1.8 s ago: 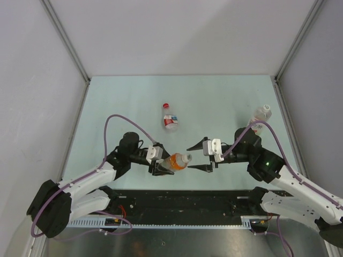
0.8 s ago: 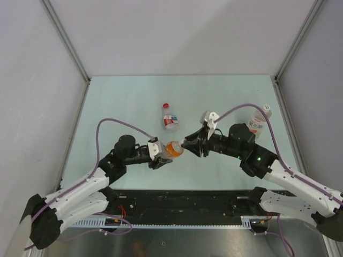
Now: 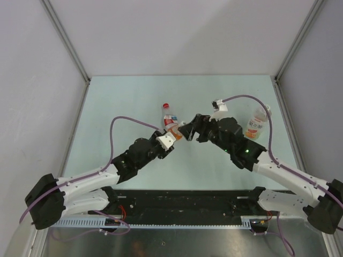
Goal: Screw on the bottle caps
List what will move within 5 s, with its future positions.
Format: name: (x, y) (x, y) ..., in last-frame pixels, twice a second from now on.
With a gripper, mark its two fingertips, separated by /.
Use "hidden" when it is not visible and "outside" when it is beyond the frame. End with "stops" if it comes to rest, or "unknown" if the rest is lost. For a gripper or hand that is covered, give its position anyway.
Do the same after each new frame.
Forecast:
orange drink bottle: (170, 138) (172, 151) (175, 163) (176, 164) (176, 161) (174, 149) (172, 140) (175, 158) (175, 164) (175, 167) (174, 161)
robot's left gripper: (167, 135)/(173, 143) (173, 143)/(178, 153) (179, 161)/(180, 172) (180, 162)/(180, 173) (180, 162)/(180, 173) (168, 138)/(174, 147) (171, 135)/(177, 144) (178, 155)/(180, 166) (179, 163)/(179, 174) stops
robot's right gripper: (180, 127)/(193, 127) (196, 152)/(201, 130) (198, 168)/(196, 148) (194, 168)/(192, 154) (190, 162)/(190, 156) (187, 129)/(191, 129) (188, 121)/(200, 121) (194, 164)/(197, 140) (196, 177)/(194, 156) (193, 175)/(191, 161) (190, 167)/(190, 160)

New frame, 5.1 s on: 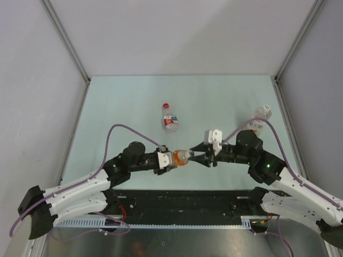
orange drink bottle: (174, 159) (176, 143) (178, 142) (178, 153) (178, 163) (178, 168) (178, 167) (177, 153) (178, 143) (179, 142) (177, 146)
robot's left gripper: (176, 155)/(177, 166) (171, 139)/(176, 148) (176, 136)/(182, 145) (182, 147)/(186, 157) (182, 161)/(181, 172) (182, 166)/(181, 177) (182, 166)/(180, 177) (178, 150)/(180, 161) (171, 140)/(177, 148) (171, 137)/(177, 145) (175, 144)/(182, 151)
robot's right gripper: (188, 158)/(189, 151) (187, 133)/(192, 134) (187, 129)/(200, 131) (195, 154)/(204, 133) (199, 176)/(198, 153) (194, 174)/(192, 157) (191, 170)/(191, 163) (188, 151)/(190, 146) (189, 132)/(193, 133) (190, 126)/(194, 128) (200, 117)/(215, 119)

